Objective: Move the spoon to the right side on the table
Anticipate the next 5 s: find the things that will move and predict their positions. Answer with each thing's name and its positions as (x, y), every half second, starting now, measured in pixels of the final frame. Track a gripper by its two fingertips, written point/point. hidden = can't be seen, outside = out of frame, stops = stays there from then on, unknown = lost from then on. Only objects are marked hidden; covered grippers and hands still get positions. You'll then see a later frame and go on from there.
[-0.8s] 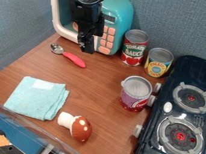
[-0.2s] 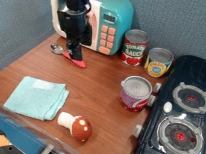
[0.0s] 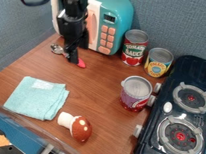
red-handled spoon: (68, 56) (68, 56) (68, 56) (66, 57) (63, 59) (63, 54) (78, 58) (92, 62) (101, 69) (105, 76) (108, 80)
robot gripper: (74, 63)/(84, 49) (73, 64)/(83, 52) (72, 67)/(82, 57) (70, 65)/(79, 58) (68, 65)/(75, 59) (67, 60)/(75, 55) (75, 65)/(85, 63) (84, 69)/(95, 71) (91, 77)/(101, 80) (96, 83)/(106, 86) (97, 85)/(110, 89)

